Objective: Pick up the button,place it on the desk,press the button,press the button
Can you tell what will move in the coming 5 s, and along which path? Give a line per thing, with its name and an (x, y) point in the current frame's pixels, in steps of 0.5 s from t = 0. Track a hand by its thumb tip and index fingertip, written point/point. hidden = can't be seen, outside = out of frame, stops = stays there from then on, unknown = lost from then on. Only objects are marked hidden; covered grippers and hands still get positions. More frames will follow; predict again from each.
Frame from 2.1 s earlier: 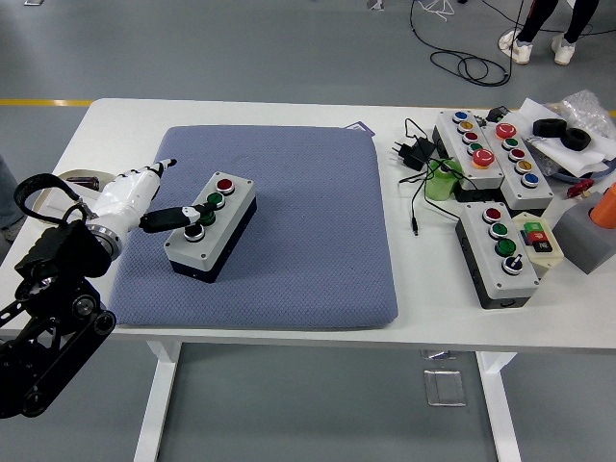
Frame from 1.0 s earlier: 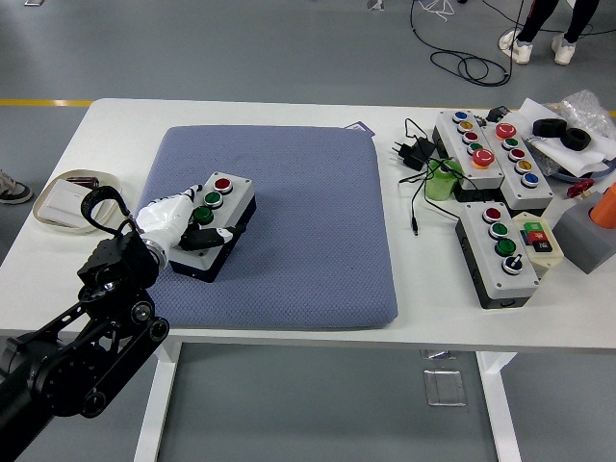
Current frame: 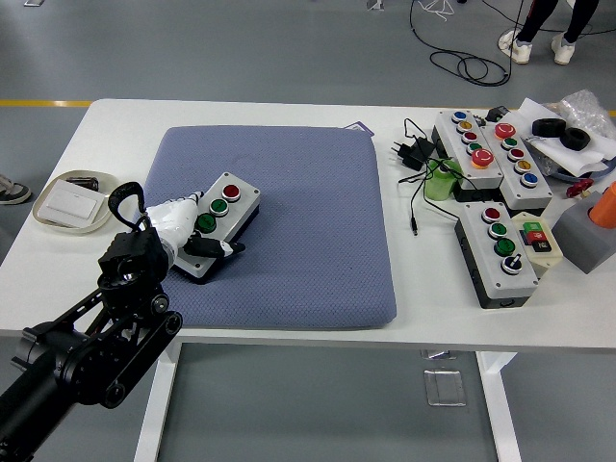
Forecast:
grey button control box: (212, 227) (213, 224) (218, 225) (228, 223) (243, 224) (262, 231) (277, 237) (274, 238) (272, 239) stops
white and black robot hand: (244, 247)/(203, 194) (240, 244)/(205, 192) (241, 239)/(210, 193) (251, 234)/(224, 190) (264, 236)/(244, 189) (280, 245)/(270, 197) (293, 255)/(290, 204) (290, 256)/(289, 206) (287, 257)/(286, 208) (285, 258)/(284, 207) (283, 258)/(293, 197)

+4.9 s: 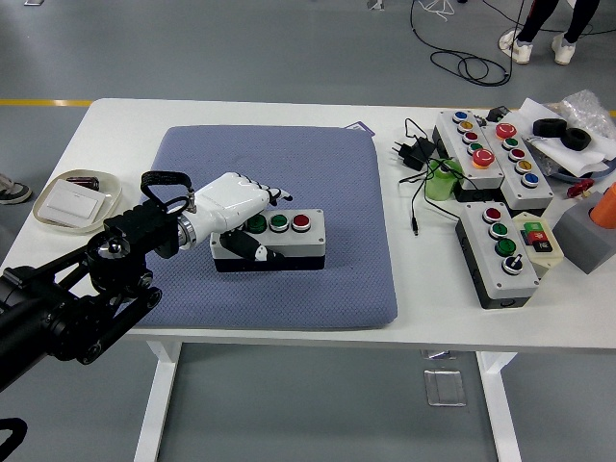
white and black robot hand: (283, 257)/(291, 198) (281, 260)/(301, 191) (284, 209)/(300, 129) (279, 183)/(301, 154) (289, 207)/(312, 200) (289, 218)/(310, 214) (288, 223)/(303, 222) (272, 223)/(299, 215) (265, 212)/(286, 208) (263, 215)/(283, 214) (262, 220)/(280, 221)

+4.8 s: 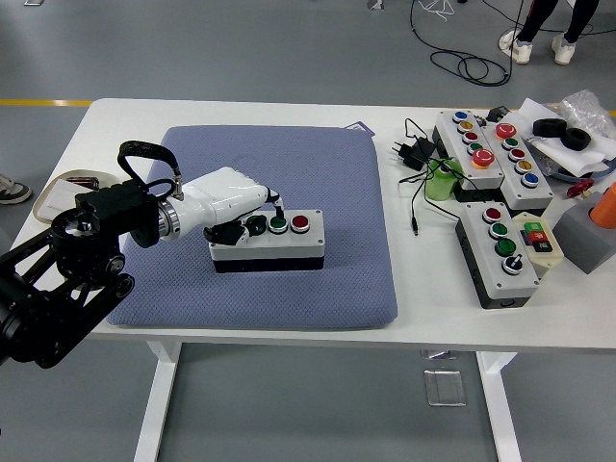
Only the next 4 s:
white and black robot hand: (262, 218)/(280, 219) (262, 223)/(279, 222) (263, 225)/(280, 225) (262, 207)/(281, 203) (257, 155)/(271, 124) (212, 95)/(208, 73) (152, 81)/(164, 79) (137, 88)/(154, 89) (138, 97)/(155, 98)

